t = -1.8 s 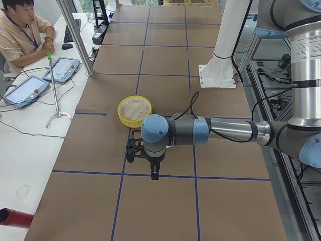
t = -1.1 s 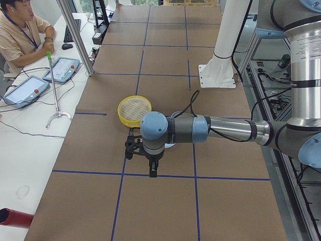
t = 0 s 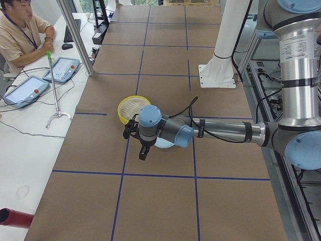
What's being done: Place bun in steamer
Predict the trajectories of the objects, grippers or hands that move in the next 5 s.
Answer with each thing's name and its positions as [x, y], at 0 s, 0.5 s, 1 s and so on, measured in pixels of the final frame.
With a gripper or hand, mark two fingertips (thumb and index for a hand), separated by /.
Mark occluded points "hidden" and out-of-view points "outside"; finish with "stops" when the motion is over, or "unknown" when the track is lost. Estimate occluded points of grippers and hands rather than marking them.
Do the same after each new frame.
white bun: hidden hidden [164, 133] [164, 133] [164, 133] [164, 132] [164, 131] [163, 129] [153, 120] [143, 110] [137, 105]
robot gripper: [142, 160]/[143, 156] [148, 150]/[149, 146] [153, 140]/[154, 136] [158, 139]/[159, 134] [162, 138]/[163, 133] [164, 137]/[164, 133] [164, 135]/[164, 131] [163, 133]/[163, 129] [153, 123]/[153, 120] [143, 114]/[143, 110] [137, 109]/[137, 105]

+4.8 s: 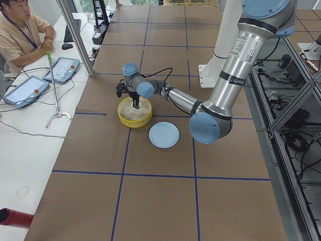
robot gripper: [136, 108]/[137, 104] [137, 110]/[138, 106] [139, 113]/[139, 108] [137, 119]/[138, 114] [134, 129]/[135, 124] [133, 140]/[134, 136] [140, 156]/[141, 152] [148, 173]/[149, 168] [152, 182]/[153, 178] [154, 185]/[155, 180] [155, 187]/[156, 182]

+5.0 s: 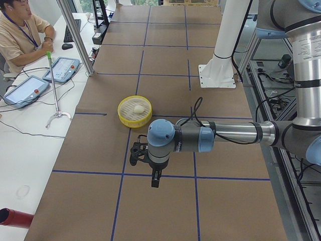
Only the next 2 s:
robot gripper: [155, 187]/[156, 182] [152, 184]/[153, 180] [150, 182]/[151, 177] [148, 180]/[149, 175] [148, 179]/[149, 175]
hand on the left: [50, 45]/[53, 50] [48, 45]/[50, 52] [47, 46]/[47, 53] [46, 48]/[44, 55] [46, 51]/[44, 58]

